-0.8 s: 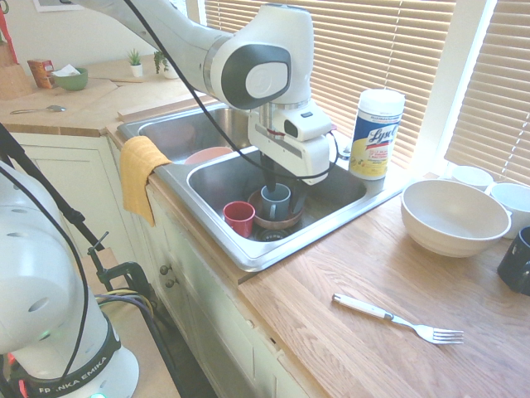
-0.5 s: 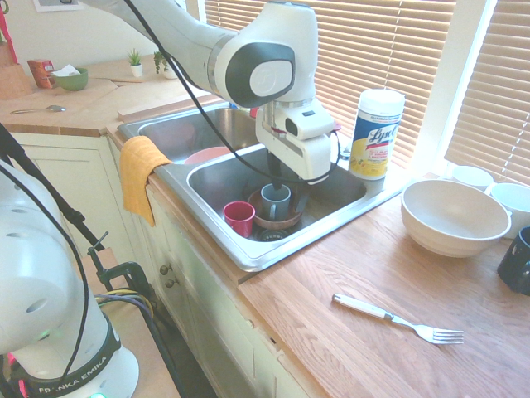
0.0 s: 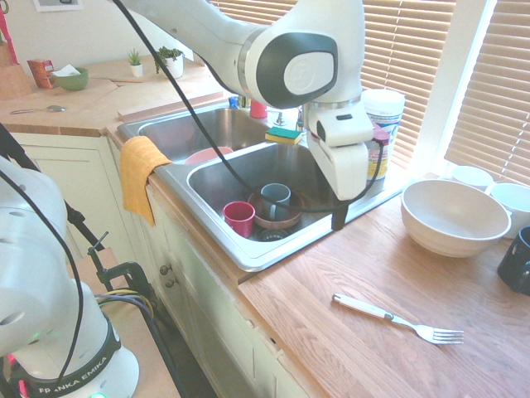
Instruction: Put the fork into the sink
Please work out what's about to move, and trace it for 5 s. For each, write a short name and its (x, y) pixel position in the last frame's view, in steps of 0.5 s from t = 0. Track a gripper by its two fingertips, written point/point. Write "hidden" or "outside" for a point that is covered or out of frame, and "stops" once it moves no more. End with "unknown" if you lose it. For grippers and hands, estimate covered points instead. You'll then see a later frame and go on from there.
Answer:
white-handled fork: (398, 319) (398, 319) (398, 319) (398, 319) (397, 320) (402, 314) (395, 258) (347, 186) (301, 182) (282, 203) (283, 216)
gripper: (338, 225)/(325, 200) (361, 284)/(355, 250) (356, 319)/(356, 281) (358, 324)/(359, 286) (360, 321)/(361, 299) (361, 315)/(361, 306) (379, 255)/(379, 253) (321, 186)/(321, 186) (291, 190)/(290, 190) (273, 209)/(272, 209) (275, 222)/(275, 221)

